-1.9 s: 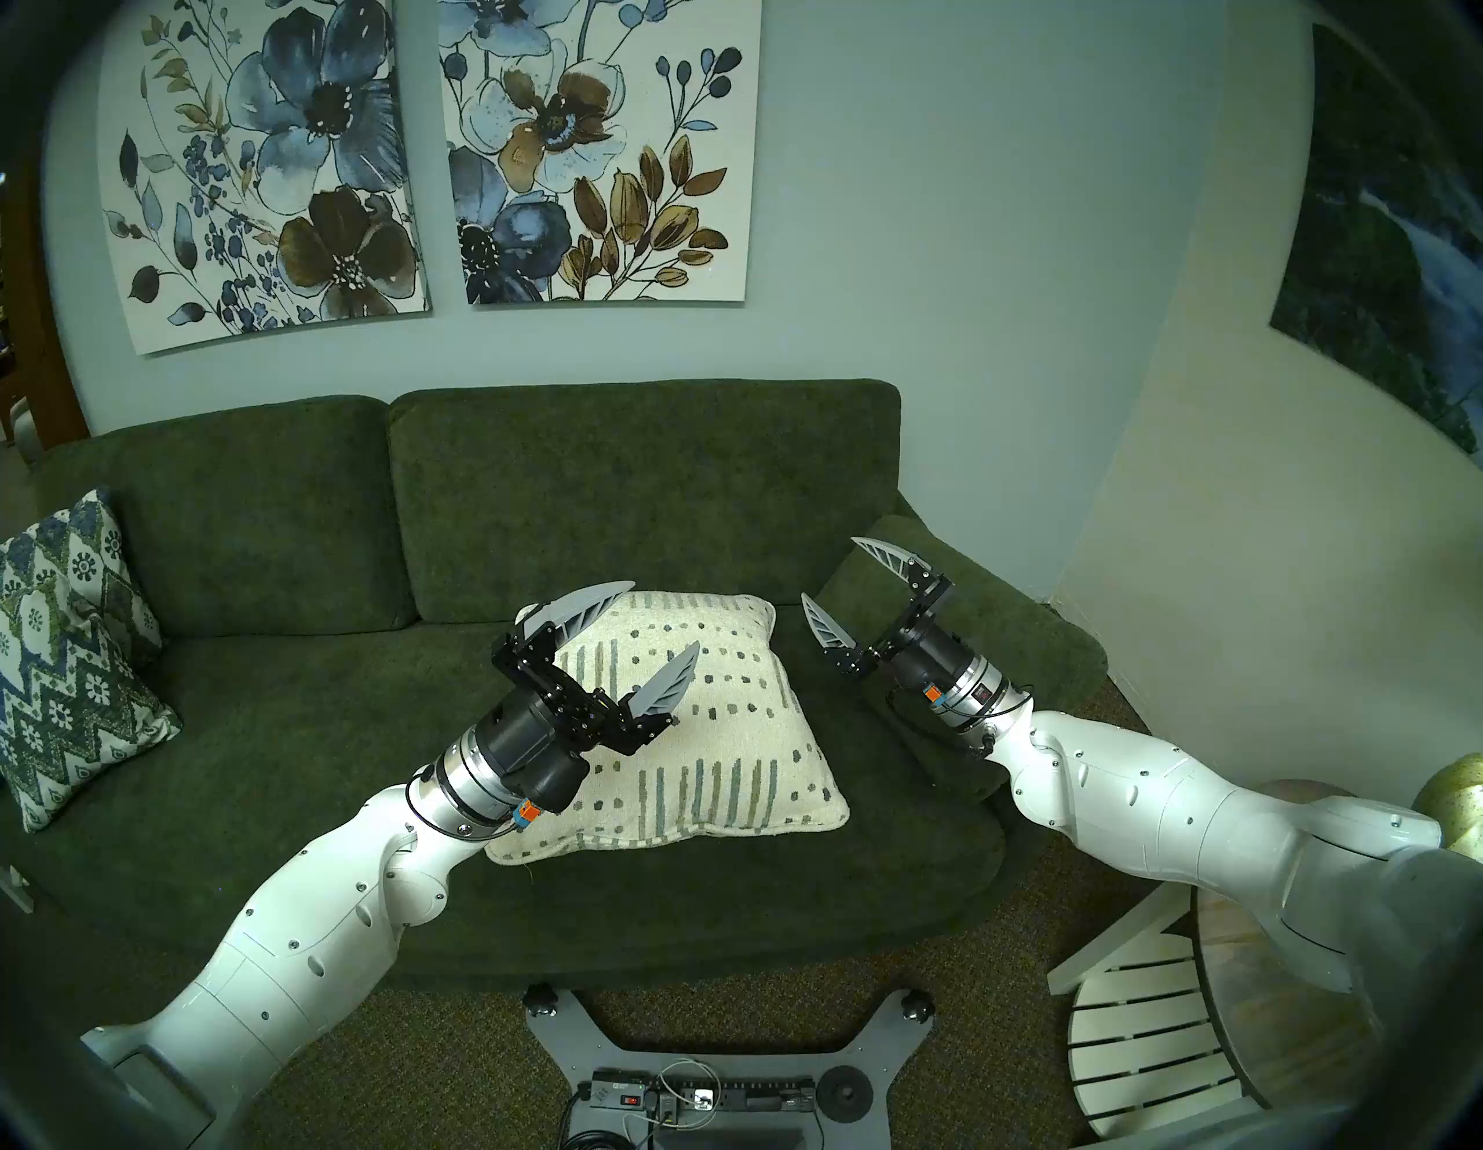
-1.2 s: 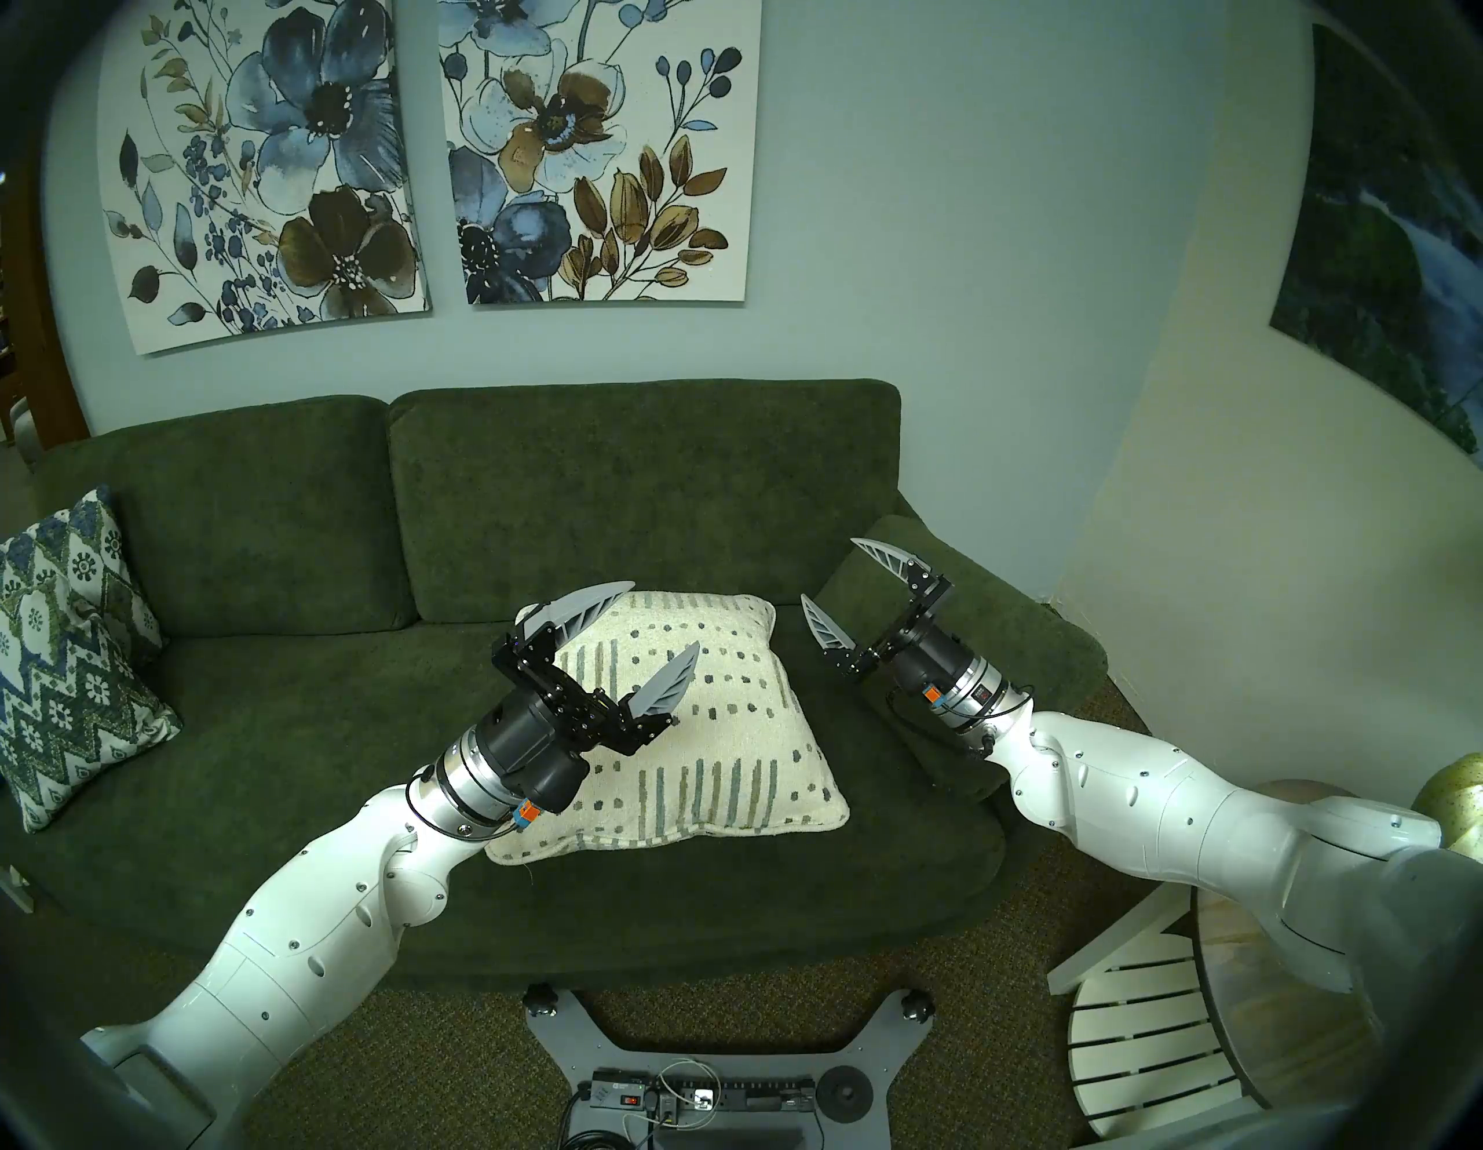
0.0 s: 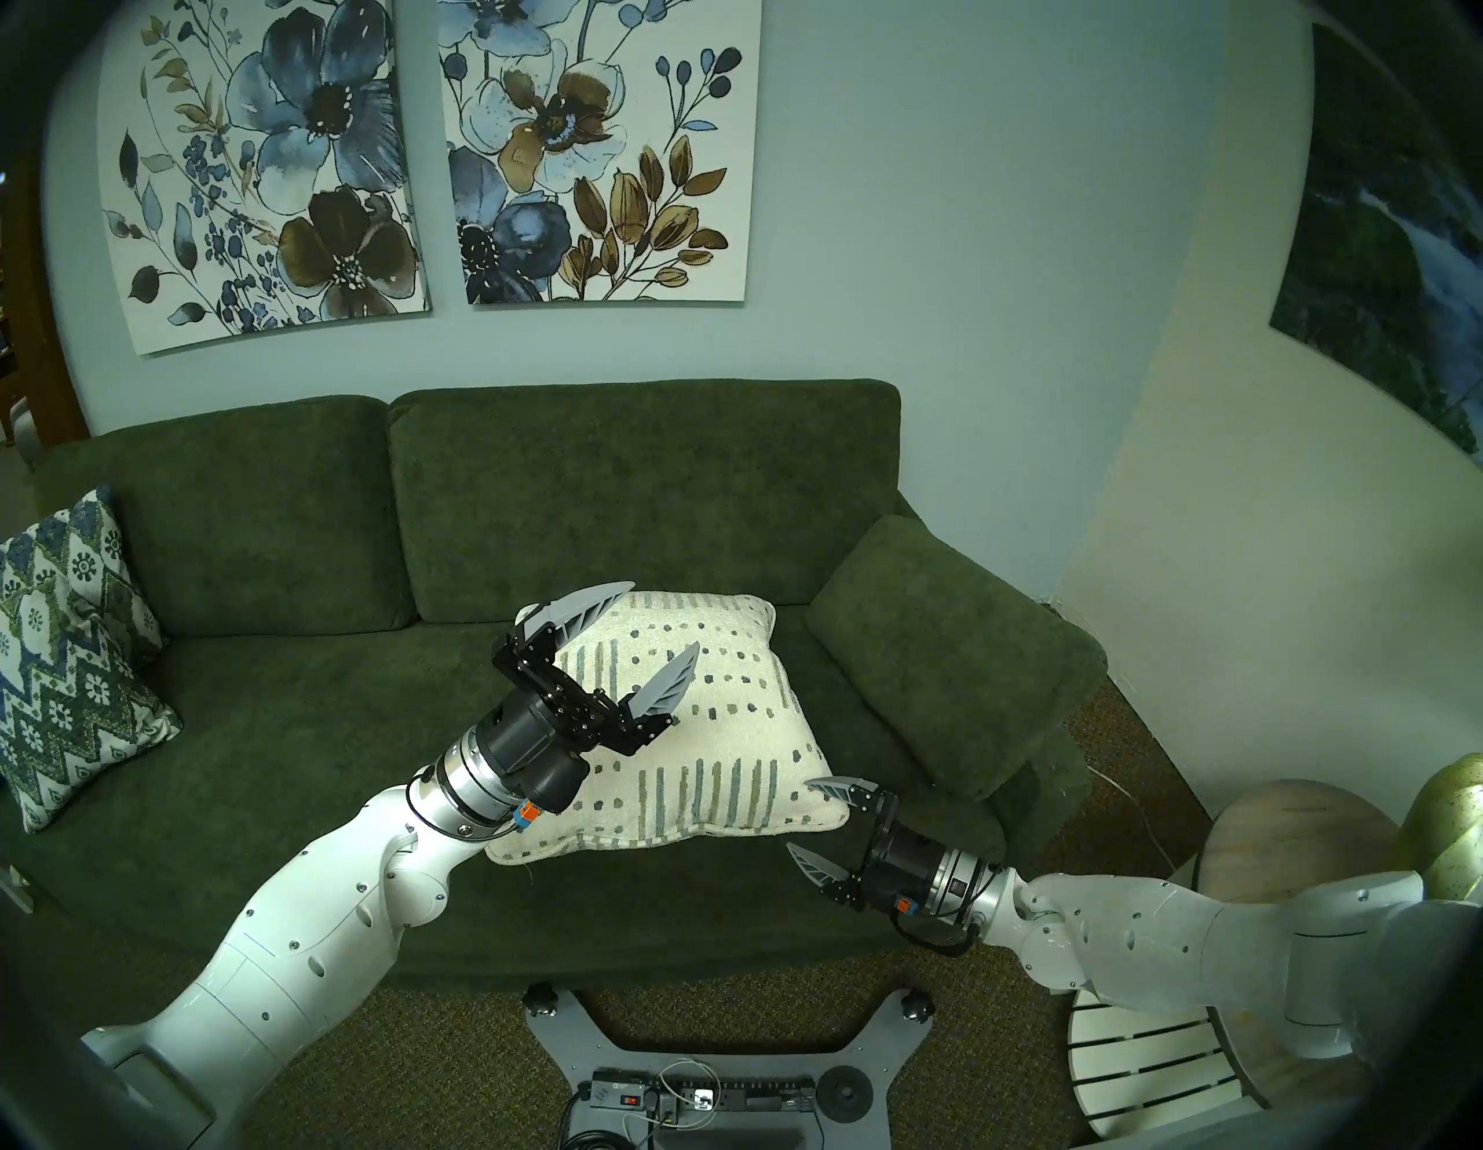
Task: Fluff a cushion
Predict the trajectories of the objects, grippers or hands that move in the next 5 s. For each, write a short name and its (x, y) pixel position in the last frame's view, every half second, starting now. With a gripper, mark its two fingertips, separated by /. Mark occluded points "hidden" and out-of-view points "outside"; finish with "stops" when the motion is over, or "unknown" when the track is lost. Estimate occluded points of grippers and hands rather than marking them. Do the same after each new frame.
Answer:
robot's left gripper: (585, 618)/(654, 673) (585, 618)/(654, 673) (585, 618)/(654, 673) (585, 618)/(654, 673) (585, 618)/(654, 673) (585, 619)/(654, 673) (585, 619)/(654, 674) (540, 734)/(587, 788) (488, 826)/(521, 883) (451, 850)/(479, 905) (463, 859)/(487, 912)
robot's right gripper: (838, 799)/(821, 858) (830, 808)/(819, 864) (851, 771)/(834, 828) (866, 769)/(850, 825) (849, 774)/(835, 829) (832, 806)/(831, 812) stops

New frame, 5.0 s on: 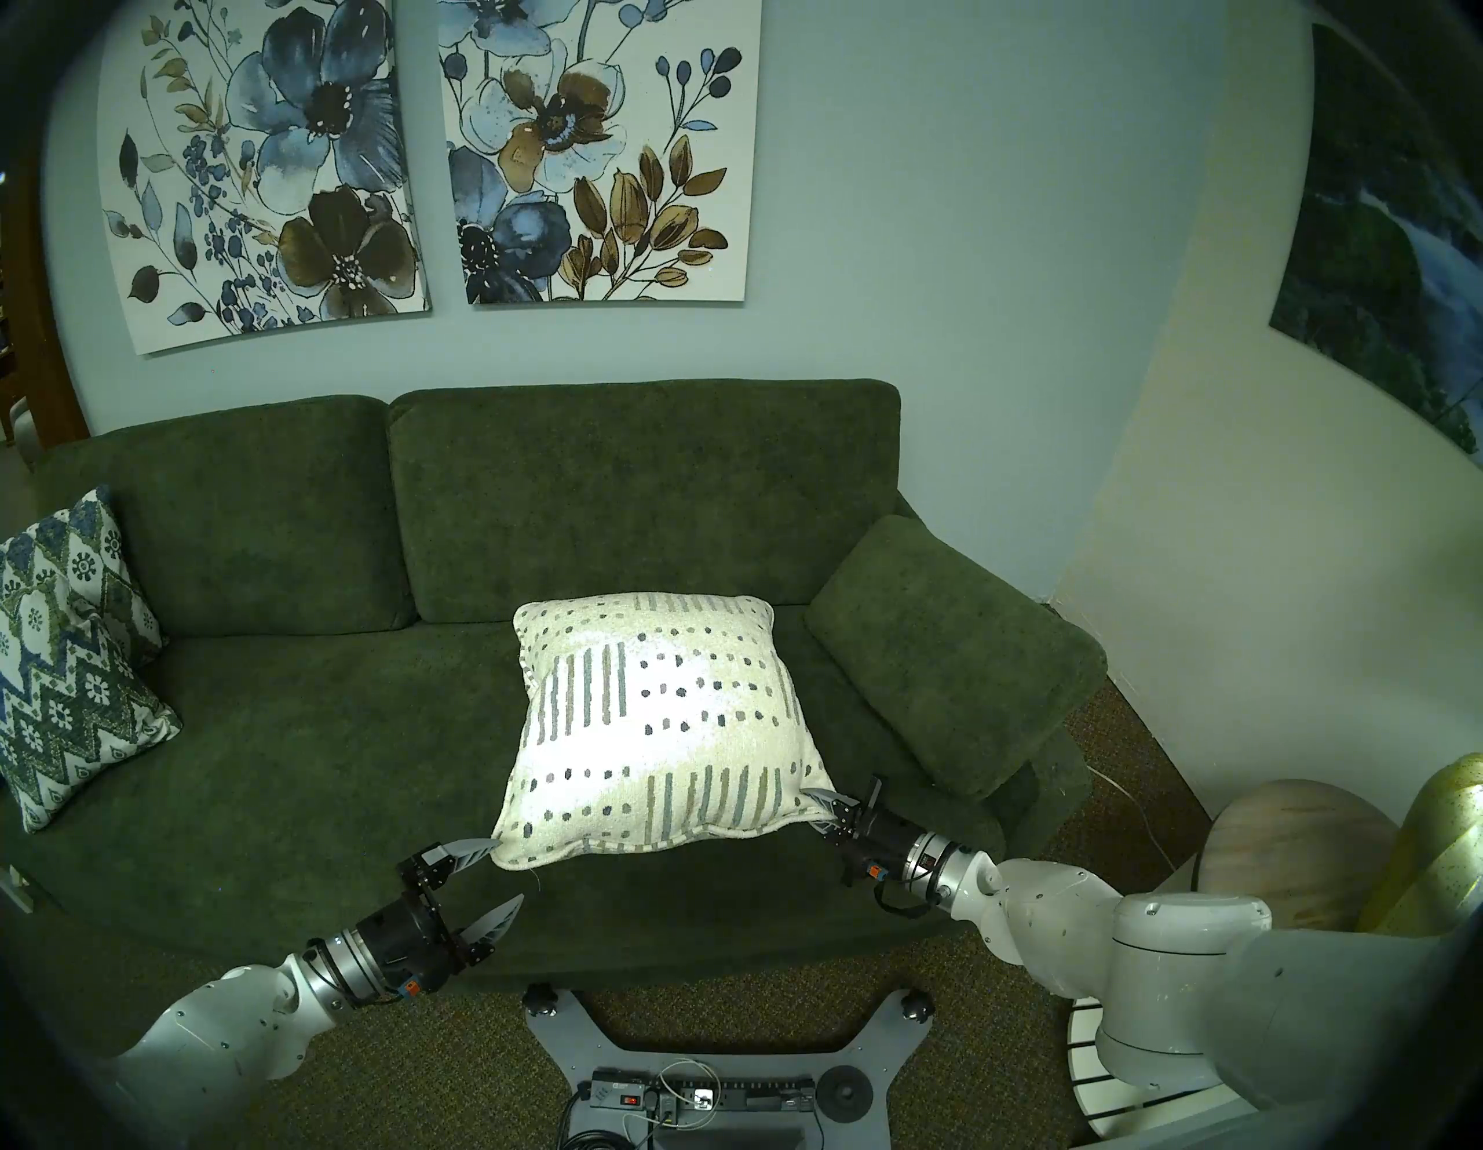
cream cushion with gray dots and stripes: (660, 721) (660, 721) (660, 718) (662, 718) (669, 722) (672, 680) (642, 620) (597, 564) (587, 480) (633, 554) (667, 652)
robot's left gripper: (466, 859)/(489, 913) (486, 838)/(501, 888) (501, 804)/(512, 846) (512, 819)/(513, 826) (525, 853)/(527, 860) (528, 731)/(532, 737) (508, 601)/(513, 606) (479, 475)/(486, 480) (482, 368)/(490, 374) (537, 494)/(542, 499) (594, 690)/(596, 694)
robot's right gripper: (826, 809)/(825, 815) (826, 809)/(825, 815) (825, 809)/(824, 814) (826, 808)/(824, 814) (822, 844)/(820, 850) (823, 771)/(821, 777) (817, 662)/(814, 666) (784, 575)/(782, 578) (776, 489)/(773, 492) (814, 530)/(812, 534) (854, 666)/(853, 669)

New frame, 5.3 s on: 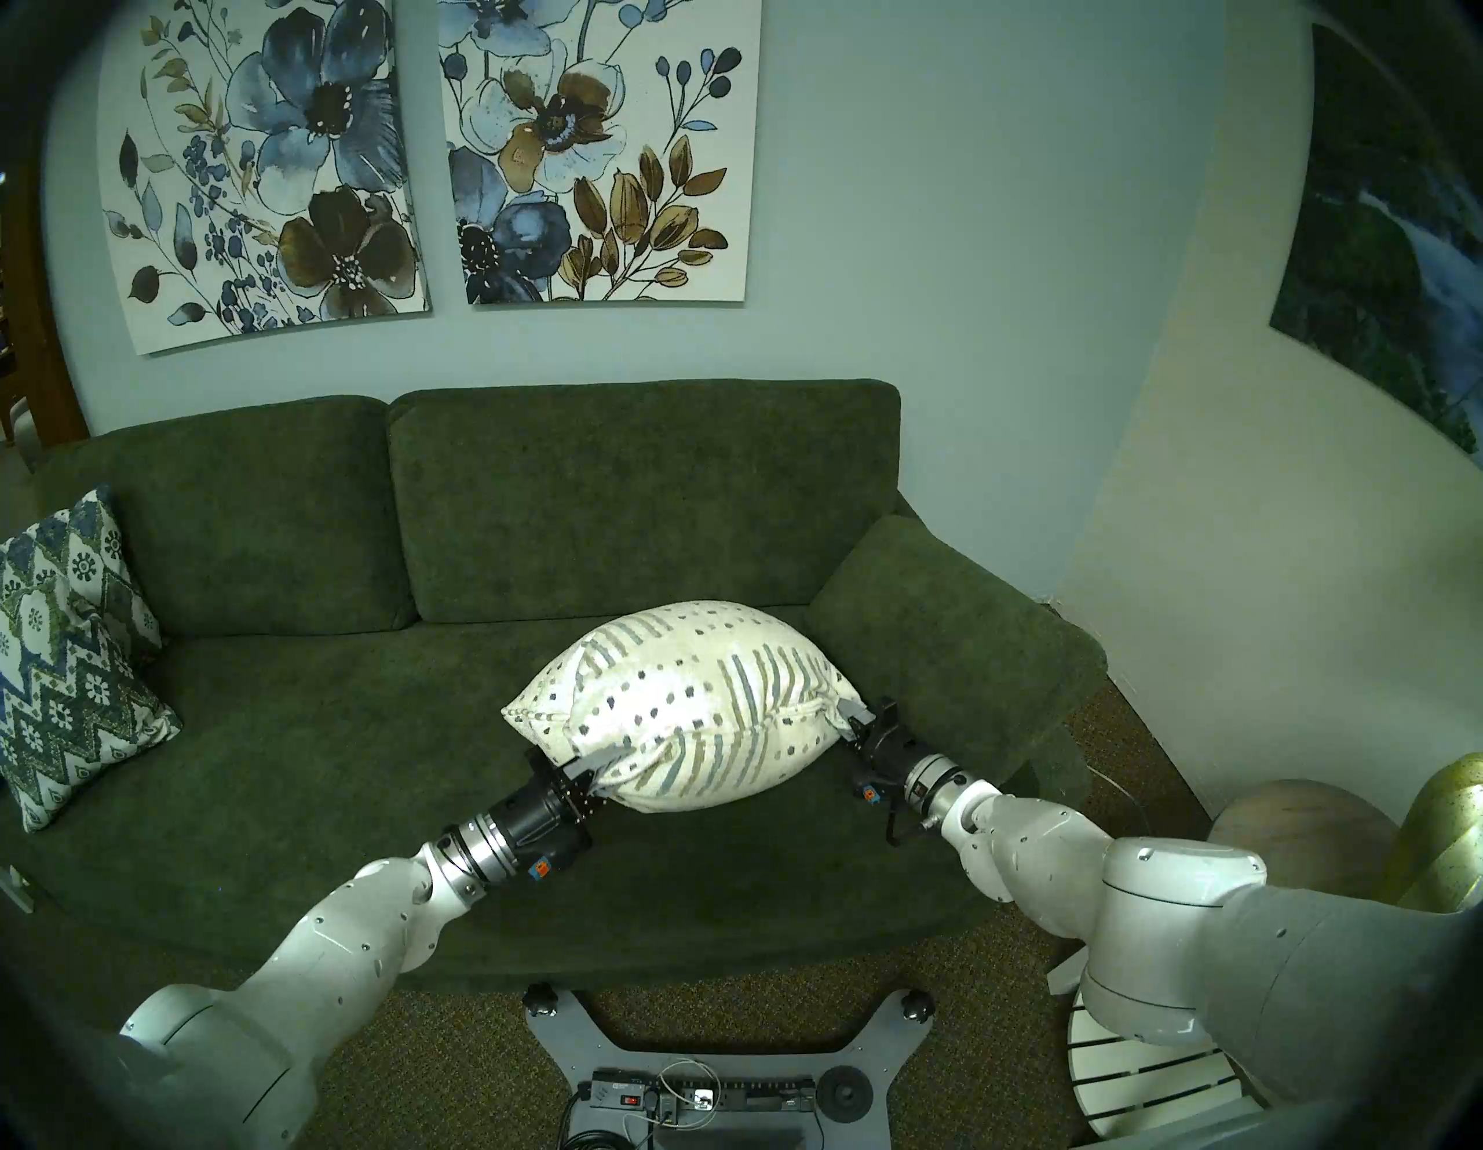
cream cushion with gray dots and stripes: (686, 705) (687, 686) (688, 667) (687, 653) (685, 644) (683, 655) (684, 735) (693, 786) (692, 779) (690, 760) (690, 686)
robot's left gripper: (602, 759)/(604, 763) (607, 881)/(608, 886) (601, 778)/(604, 783) (610, 630)/(613, 634) (646, 576)/(650, 581) (665, 616)/(669, 620) (659, 798)/(661, 802) (662, 910)/(663, 915) (651, 966)/(652, 971) (656, 867)/(658, 871) (648, 717)/(650, 720)
robot's right gripper: (851, 715)/(851, 718) (852, 798)/(852, 801) (852, 727)/(851, 730) (857, 619)/(855, 622) (865, 581)/(863, 584) (846, 615)/(845, 617) (857, 727)/(856, 729) (861, 793)/(861, 796) (867, 847)/(867, 850) (871, 779)/(870, 782) (870, 678)/(869, 680)

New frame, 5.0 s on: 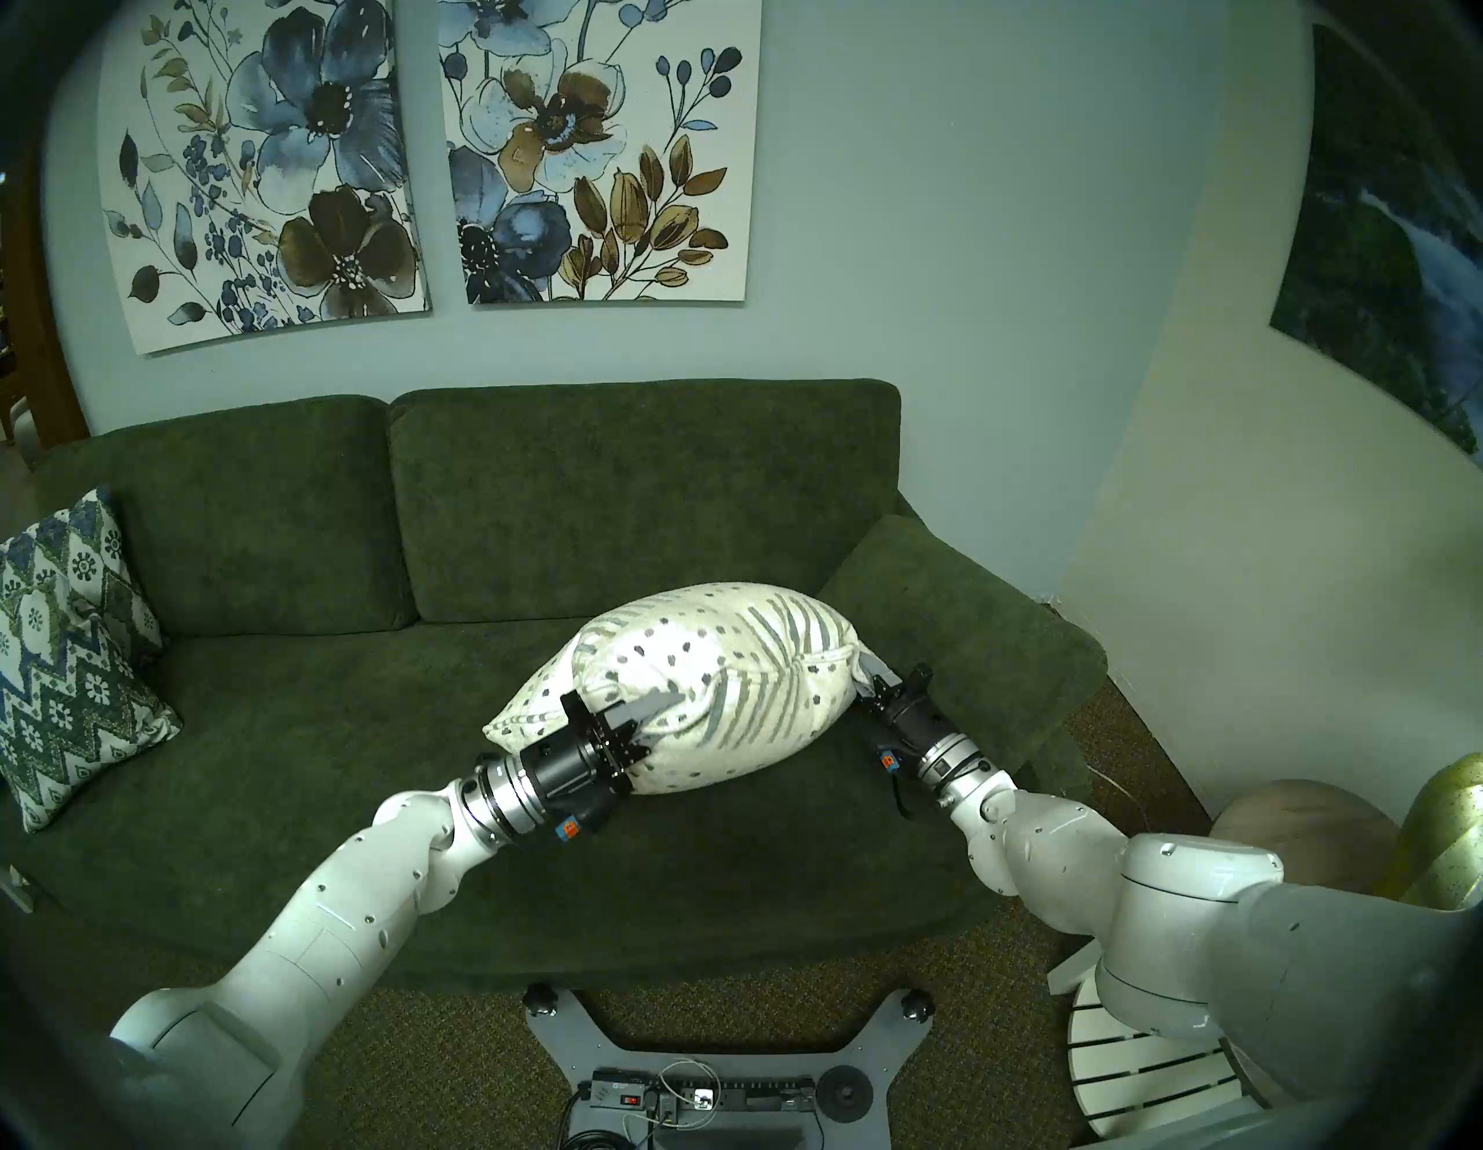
cream cushion with gray dots and stripes: (690, 686) (686, 654) (671, 707) (668, 759) (670, 795) (667, 799) (665, 772) (665, 749) (674, 760) (684, 752) (685, 744)
robot's left gripper: (648, 717)/(650, 720) (636, 634)/(638, 637) (653, 685)/(655, 689) (641, 851)/(642, 854) (632, 936)/(632, 940) (578, 935)/(578, 939) (530, 853)/(531, 857) (513, 817)/(513, 821) (565, 878)/(566, 882) (593, 863)/(595, 867) (577, 837)/(599, 883)
robot's right gripper: (870, 678)/(869, 680) (860, 638)/(859, 640) (845, 680)/(844, 682) (876, 768)/(876, 770) (879, 812)/(879, 813) (865, 852)/(865, 854) (837, 879)/(838, 881) (817, 886)/(817, 888) (840, 874)/(841, 876) stops

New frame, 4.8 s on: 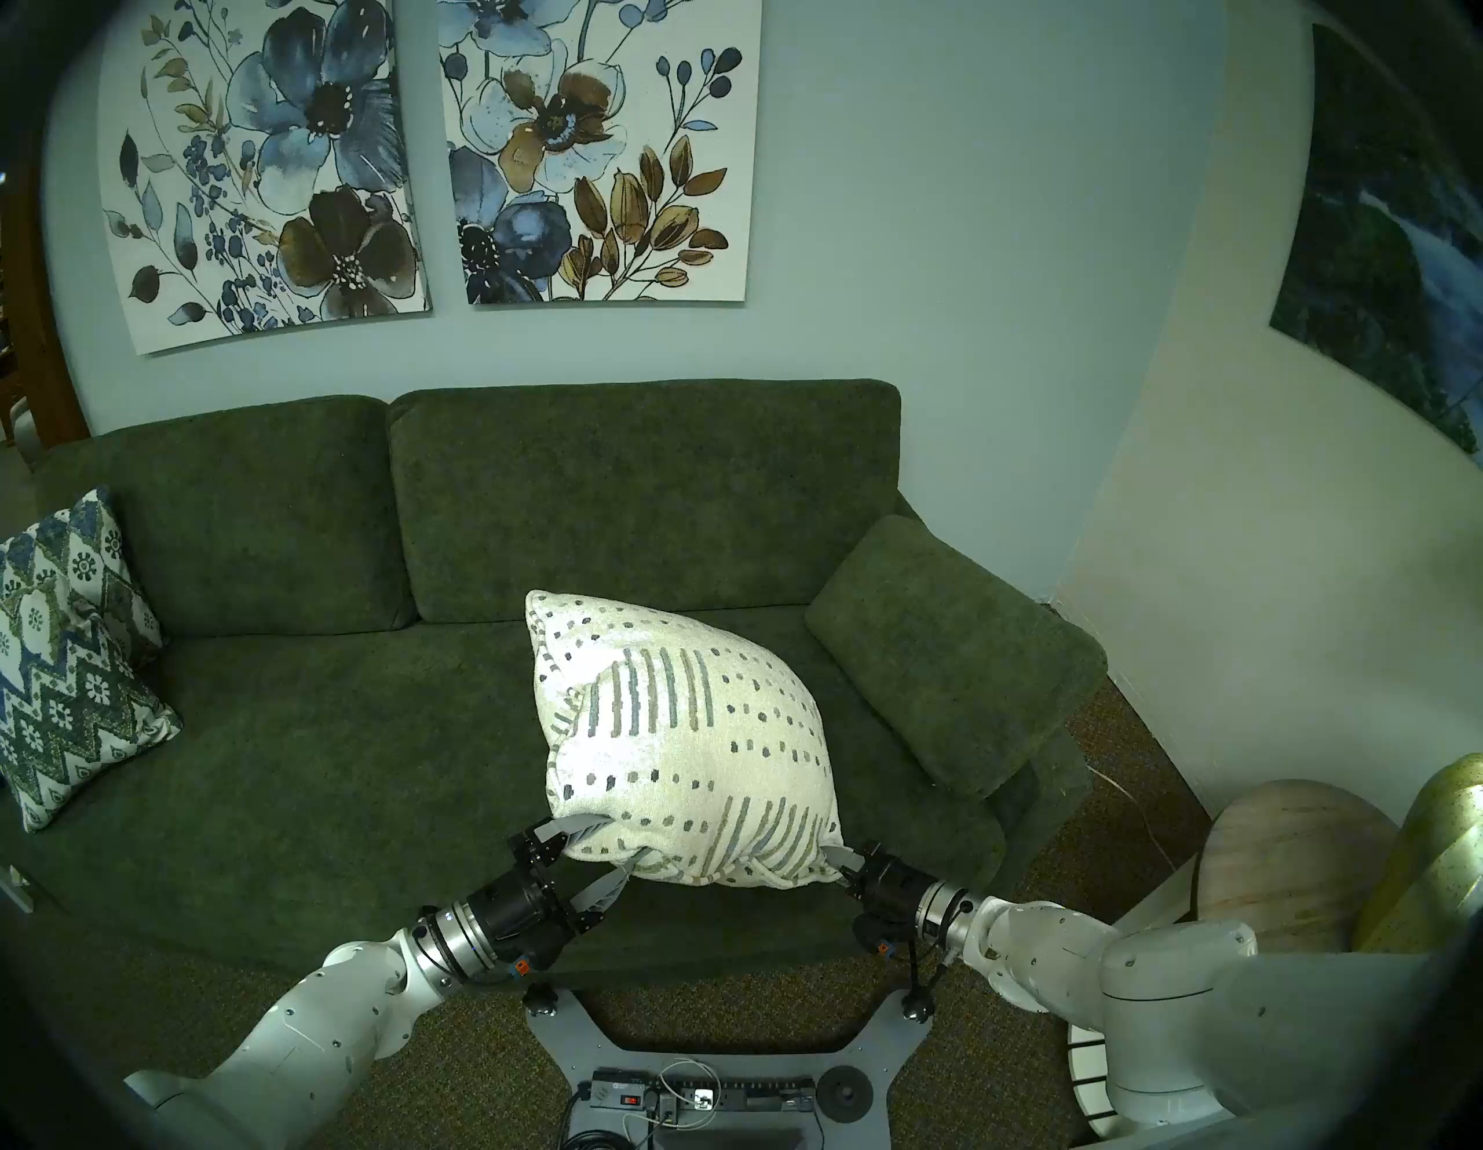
cream cushion with gray dots and stripes: (686, 742) (684, 747) (679, 756) (682, 744) (685, 734) (678, 747) (664, 772) (657, 778) (658, 778) (654, 772) (647, 770)
robot's left gripper: (582, 839)/(598, 873) (571, 845)/(595, 892) (582, 855)/(606, 905) (567, 823)/(593, 875) (574, 775)/(605, 825) (563, 741)/(603, 791) (548, 687)/(603, 738) (534, 691)/(586, 740) (589, 755)/(629, 804) (628, 769)/(661, 818) (623, 759)/(656, 807)
robot's right gripper: (843, 866)/(843, 868) (842, 865)/(842, 867) (840, 866)/(840, 868) (838, 864)/(838, 866) (838, 861)/(838, 863) (838, 860)/(839, 862) (832, 867)/(833, 869) (832, 872)/(832, 874) (845, 850)/(853, 893) (867, 783)/(865, 823) (867, 744)/(857, 781)

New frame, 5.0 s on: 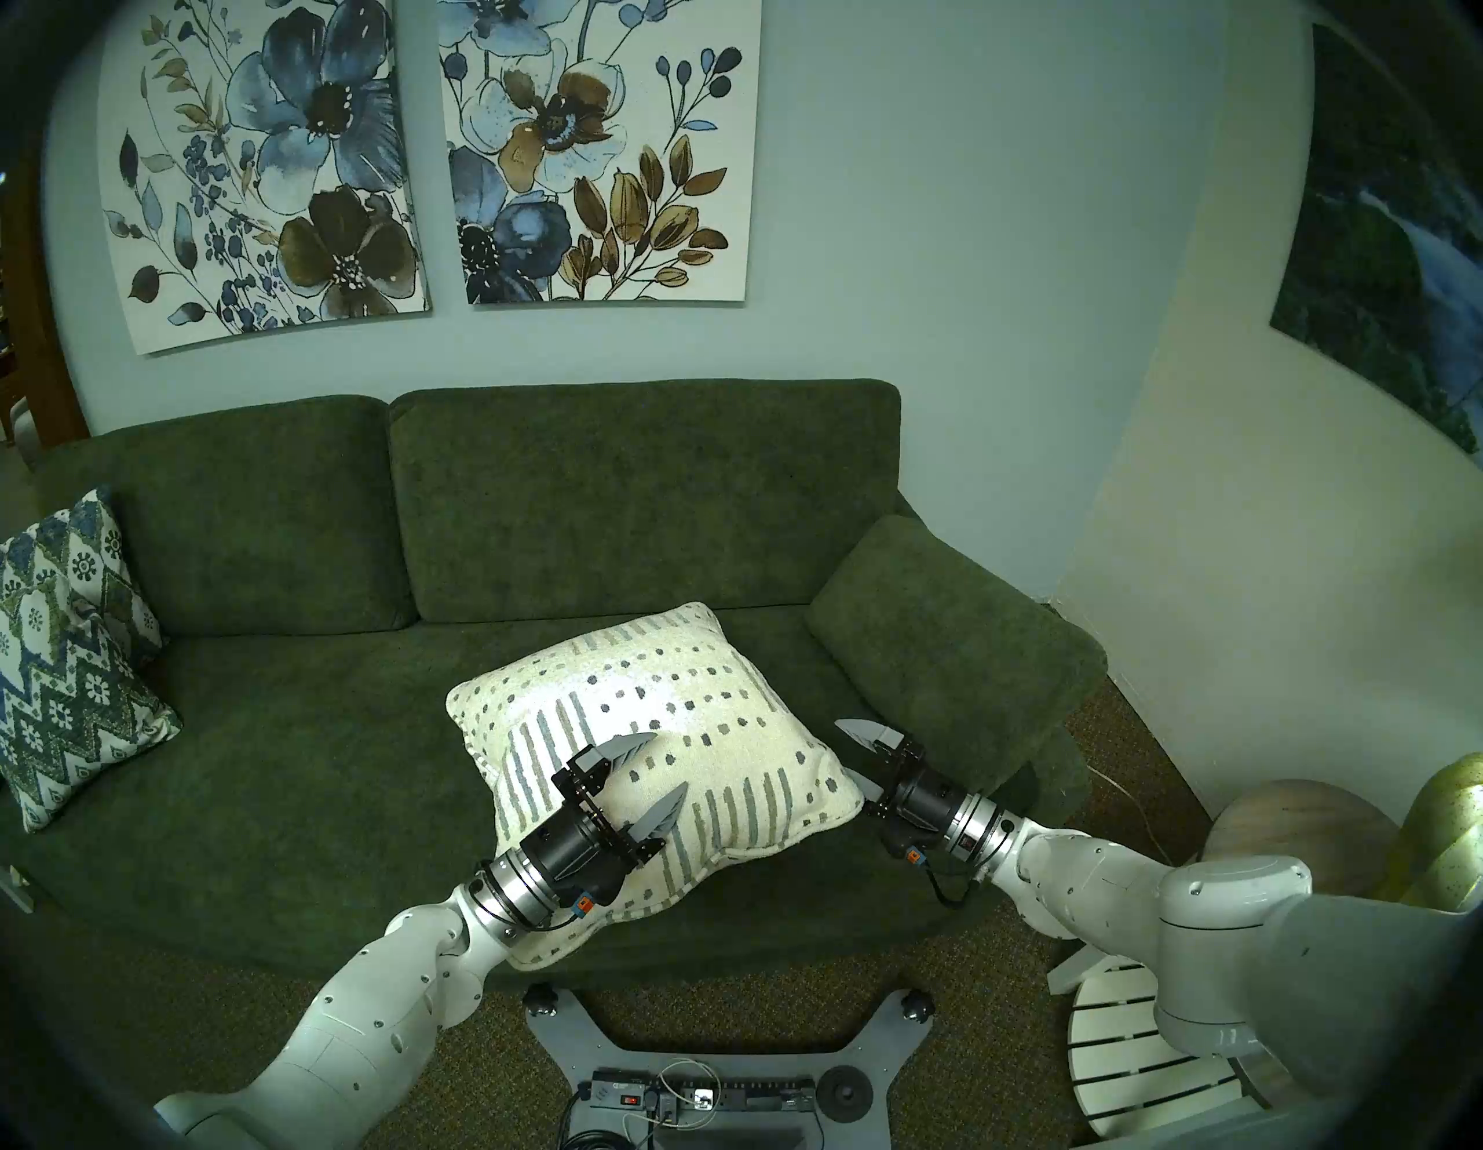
robot's left gripper: (623, 758)/(656, 806) (612, 734)/(651, 780) (596, 694)/(643, 738) (546, 689)/(591, 733) (564, 762)/(601, 807) (583, 787)/(615, 831) (577, 802)/(608, 845) (563, 810)/(595, 853) (564, 733)/(599, 775) (587, 629)/(630, 670) (586, 551)/(637, 593)
robot's right gripper: (867, 742)/(856, 778) (885, 662)/(868, 691) (805, 632)/(781, 659) (717, 728)/(705, 752) (711, 780)/(710, 805) (716, 805)/(717, 832) (719, 823)/(718, 853) (725, 845)/(723, 880) (724, 765)/(714, 803) (705, 691)/(691, 730) (681, 624)/(662, 666)

